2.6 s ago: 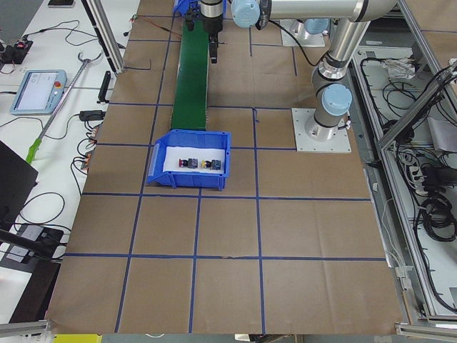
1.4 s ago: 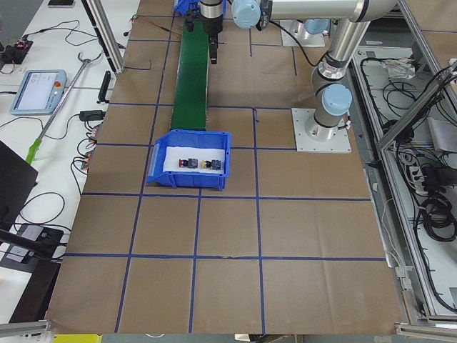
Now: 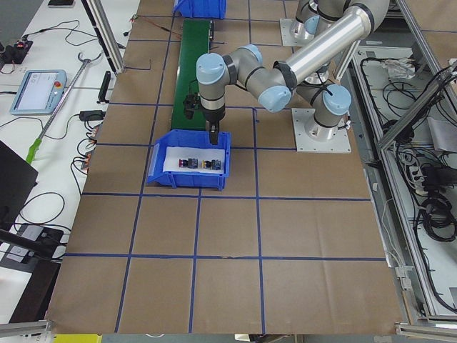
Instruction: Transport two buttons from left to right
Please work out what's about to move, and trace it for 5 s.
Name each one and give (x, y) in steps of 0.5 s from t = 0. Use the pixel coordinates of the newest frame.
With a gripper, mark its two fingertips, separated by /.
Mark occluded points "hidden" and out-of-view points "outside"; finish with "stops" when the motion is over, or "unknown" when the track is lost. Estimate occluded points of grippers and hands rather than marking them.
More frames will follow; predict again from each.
yellow push button: (211, 164) (211, 164) (211, 164) (211, 165) (211, 165) (209, 161) (205, 152) (197, 130) (189, 108) (188, 101) (189, 99)
robot's left gripper: (215, 144)/(216, 125) (207, 158)/(209, 139) (207, 167)/(209, 149) (211, 172)/(212, 155) (212, 174)/(213, 157) (210, 169)/(211, 161) (206, 160)/(207, 151) (196, 146)/(197, 138) (189, 115)/(189, 108) (189, 101)/(189, 94) (191, 103)/(191, 96)

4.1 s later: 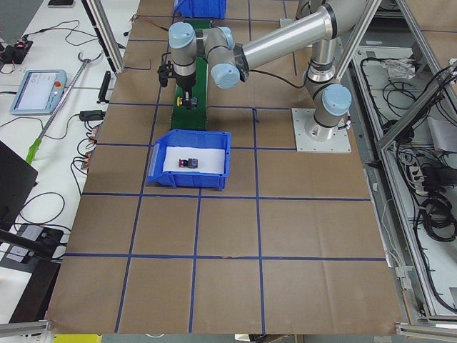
yellow push button: (187, 102) (188, 100) (189, 99) (189, 98) (189, 97) (189, 94) (189, 91) hidden hidden hidden (190, 78)
robot's left gripper: (189, 108)/(189, 101) (189, 101)/(188, 94) (192, 104)/(191, 97) (188, 105)/(188, 97) (186, 97)/(185, 83) (189, 83)/(188, 68) (187, 107)/(188, 90) (189, 138)/(191, 119) (186, 152)/(188, 134) (186, 161)/(187, 143) (187, 167)/(188, 149)

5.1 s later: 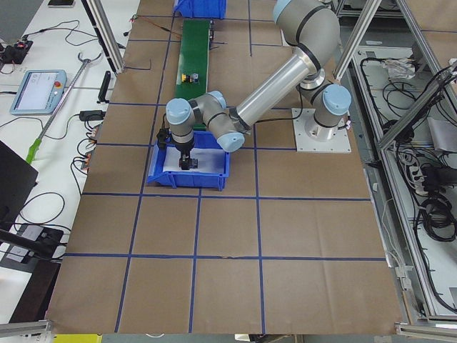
red push button: (189, 163) (189, 163) (187, 158) (185, 150) (184, 141) (185, 118) (187, 95) (187, 94) (188, 99) (188, 105) (189, 105)
robot's left gripper: (187, 168)/(189, 150) (188, 171)/(189, 154) (186, 168)/(187, 160) (184, 162)/(185, 155) (181, 145)/(182, 137) (178, 113)/(180, 106) (185, 93)/(186, 87) (187, 99)/(188, 93) (187, 110)/(188, 103) (187, 112)/(187, 104) (181, 106)/(182, 91)
robot's right gripper: outside outside outside outside outside outside outside outside outside outside (217, 3)/outside

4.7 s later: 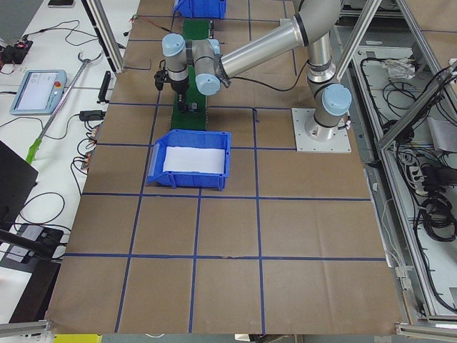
red push button: (189, 107) (189, 103) (189, 100) (189, 96) (190, 93) (190, 89) (190, 86) (190, 83) (191, 79) (191, 76) (191, 73)
robot's left gripper: (184, 112)/(185, 100) (183, 97)/(184, 82) (200, 71)/(200, 56) (210, 60)/(210, 46) (215, 63)/(215, 49) stops
robot's right gripper: outside (213, 6)/outside (199, 16)/(200, 6) (192, 24)/(193, 15) (195, 33)/(196, 25) (197, 36)/(198, 26) (198, 39)/(199, 29) (196, 28)/(196, 23) outside outside outside

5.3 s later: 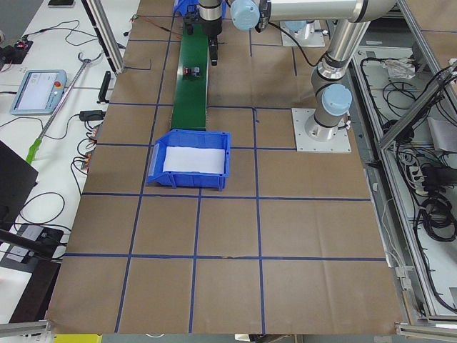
red push button: (191, 71) (192, 69) (192, 66) (192, 62) (193, 59) (193, 56) (193, 54) (193, 51) (193, 48) (193, 45) (194, 43)
robot's right gripper: outside (216, 2)/outside (216, 3)/outside outside outside outside outside outside (200, 6)/outside (201, 14)/(201, 6) (200, 20)/(201, 11)

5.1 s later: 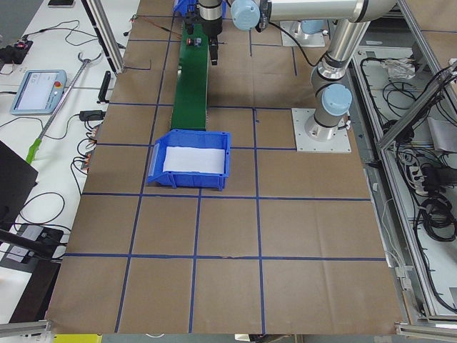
red push button: (194, 42) (194, 39) (194, 37) (194, 34) (194, 32) (194, 29) (194, 28) hidden hidden hidden hidden
robot's right gripper: (199, 20)/(200, 11) (199, 21)/(200, 13) (199, 24)/(200, 15) (197, 27)/(198, 18) (196, 31)/(198, 23) (196, 33)/(197, 26) (192, 26)/(193, 22) outside outside outside outside

